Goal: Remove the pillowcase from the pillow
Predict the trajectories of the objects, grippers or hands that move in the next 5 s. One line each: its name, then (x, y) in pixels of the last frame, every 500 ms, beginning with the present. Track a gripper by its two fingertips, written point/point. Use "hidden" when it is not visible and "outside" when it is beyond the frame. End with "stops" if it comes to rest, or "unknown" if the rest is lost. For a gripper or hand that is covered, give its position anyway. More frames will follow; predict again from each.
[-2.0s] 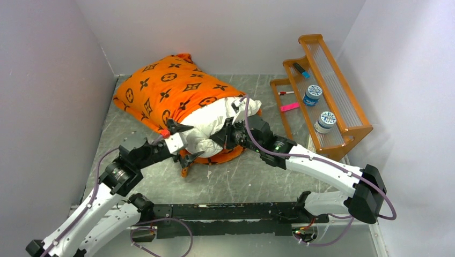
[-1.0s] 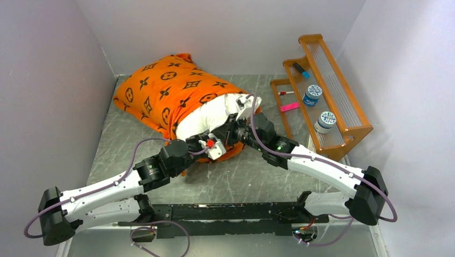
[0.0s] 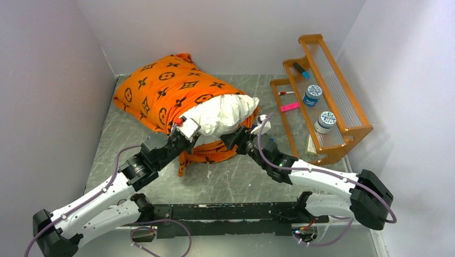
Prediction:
orange patterned pillowcase: (174, 99) (173, 98) (172, 98) (171, 97) (166, 92) (165, 91) (168, 93) (170, 94) (173, 97) stops
white pillow: (185, 103) (182, 102) (181, 102) (180, 102) (175, 102) (177, 102) (181, 106) (184, 113) (184, 116) stops
robot's left gripper: (200, 128)/(202, 129) (190, 125)/(191, 126) (187, 126)/(188, 127) (177, 126)/(179, 126) (164, 131)/(166, 131) (173, 136)/(174, 136) (185, 141)/(187, 142) (175, 132)/(192, 145) (172, 124)/(189, 139) (194, 111)/(208, 125) (205, 104)/(218, 119)
robot's right gripper: (222, 135)/(233, 137) (217, 132)/(220, 133) (220, 136)/(224, 137) (221, 137)/(223, 138) (216, 120)/(219, 121) (217, 122)/(227, 122) (236, 133)/(251, 133) (239, 138)/(255, 135) (229, 137)/(244, 141) (222, 137)/(236, 142) (225, 142)/(226, 142)

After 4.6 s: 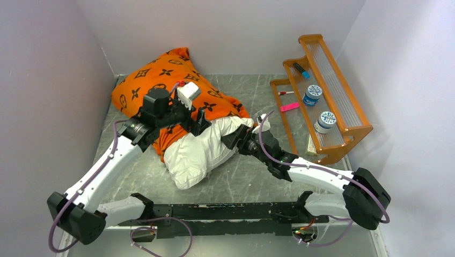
white pillow: (184, 117) (184, 118) (185, 118) (187, 120) (190, 123) (193, 126) (191, 121) (193, 123) (196, 123) (196, 121) (197, 120)
robot's left gripper: (197, 109)/(211, 123) (210, 105)/(223, 121) (211, 101)/(224, 117) (212, 96)/(214, 97) (202, 86)/(204, 88) (186, 86)/(203, 91) (161, 115)/(183, 121) (155, 133)/(176, 139) (152, 132)/(173, 136) stops
robot's right gripper: (221, 138)/(233, 142) (225, 142)/(225, 142) (226, 143)/(227, 143) (235, 146)/(235, 146) (245, 148)/(245, 148) (241, 146)/(241, 146) (237, 135)/(242, 133) (231, 134)/(249, 122) (197, 174)/(208, 149) (183, 192)/(188, 167) (199, 182)/(200, 161)

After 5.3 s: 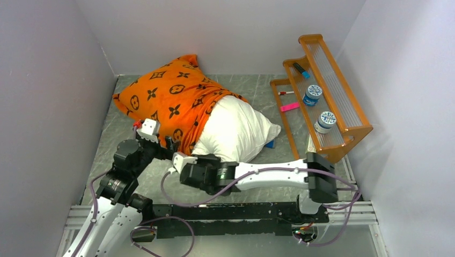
orange patterned pillowcase: (175, 99) (176, 97) (176, 96) (178, 92) (181, 88) (182, 84) (179, 86) (176, 84) (176, 86) stops
white pillow: (200, 114) (203, 111) (203, 111) (206, 109) (209, 109) (209, 109) (205, 114) (202, 116) (201, 121) (199, 127) (198, 135)
robot's left gripper: (160, 134)/(179, 141) (178, 139)/(193, 149) (187, 144)/(199, 149) (188, 131)/(189, 131) (179, 115)/(179, 115) (176, 107)/(177, 107) (166, 113)/(170, 113) (150, 109)/(165, 109) (142, 104)/(161, 105) (147, 86)/(167, 89) (179, 88)/(195, 99)
robot's right gripper: (210, 157)/(211, 154) (219, 139)/(220, 138) (217, 142)/(218, 141) (221, 138)/(222, 137) (227, 135)/(228, 134) (227, 138)/(228, 137) (203, 158)/(208, 149) (199, 138)/(212, 122) (227, 104)/(243, 99) (222, 111)/(234, 111) (214, 122)/(223, 120)

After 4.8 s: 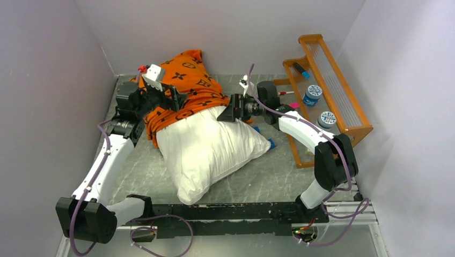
orange patterned pillowcase: (178, 88) (176, 88) (175, 88) (175, 87) (174, 87) (179, 96) (180, 99) (179, 98) (178, 96) stops
white pillow: (199, 132) (195, 141) (195, 143) (195, 143) (198, 141) (207, 143) (211, 144) (211, 143) (211, 140) stops
robot's left gripper: (170, 86)/(187, 95) (184, 92)/(200, 104) (191, 98)/(205, 114) (194, 95)/(205, 106) (198, 92)/(198, 93) (194, 81)/(194, 81) (196, 82)/(198, 83) (168, 79)/(182, 81) (149, 112)/(171, 115) (138, 125)/(161, 124) (123, 129)/(147, 124)
robot's right gripper: (217, 119)/(228, 118) (209, 127)/(209, 127) (210, 128)/(210, 128) (209, 131)/(210, 130) (216, 131)/(217, 131) (231, 131)/(231, 130) (241, 129)/(242, 128) (240, 130)/(249, 125) (219, 134)/(237, 121) (182, 164)/(197, 142) (176, 172)/(185, 152)

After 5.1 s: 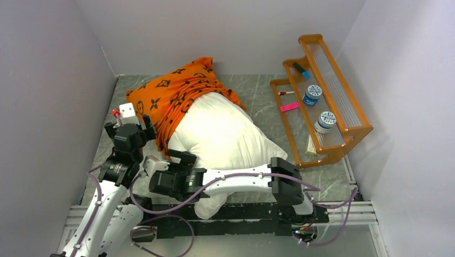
orange patterned pillowcase: (178, 93) (178, 95) (180, 96) (181, 94) (182, 94) (186, 89) (191, 84) (189, 87) (186, 90) stops
white pillow: (213, 136) (219, 130) (224, 127) (226, 126) (228, 126) (229, 128) (231, 131) (224, 138) (216, 144) (216, 144) (214, 148)
robot's left gripper: (123, 130)/(146, 124) (127, 129)/(150, 125) (156, 123)/(175, 128) (174, 130)/(189, 139) (177, 130)/(187, 135) (177, 121)/(178, 121) (173, 95)/(173, 95) (162, 110)/(163, 110) (155, 114)/(157, 113) (147, 110)/(156, 109) (140, 104)/(155, 104)
robot's right gripper: (178, 172)/(187, 152) (202, 154)/(208, 147) (214, 139)/(215, 138) (218, 137)/(219, 136) (224, 138)/(224, 137) (230, 138)/(231, 138) (240, 137)/(241, 136) (224, 150)/(224, 150) (205, 154)/(212, 140) (225, 111)/(240, 104) (222, 115)/(234, 113)

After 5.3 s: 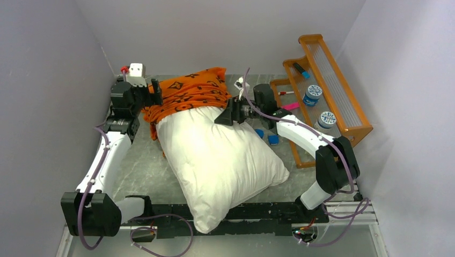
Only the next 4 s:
orange patterned pillowcase: (186, 94) (185, 95) (183, 96) (183, 99) (184, 100) (187, 101) (190, 102) stops
white pillow: (213, 152) (210, 157) (210, 160) (210, 161) (211, 163) (214, 167) stops
robot's left gripper: (140, 89)/(161, 90) (168, 90)/(186, 97) (181, 90)/(198, 101) (189, 88)/(205, 98) (192, 89)/(195, 90) (193, 79)/(193, 79) (151, 61)/(152, 61) (169, 67)/(185, 72) (188, 84)/(202, 100)
robot's right gripper: (215, 121)/(222, 118) (208, 126)/(209, 126) (209, 127)/(209, 127) (207, 129)/(207, 128) (209, 129)/(209, 128) (218, 132)/(218, 132) (222, 137)/(222, 137) stops

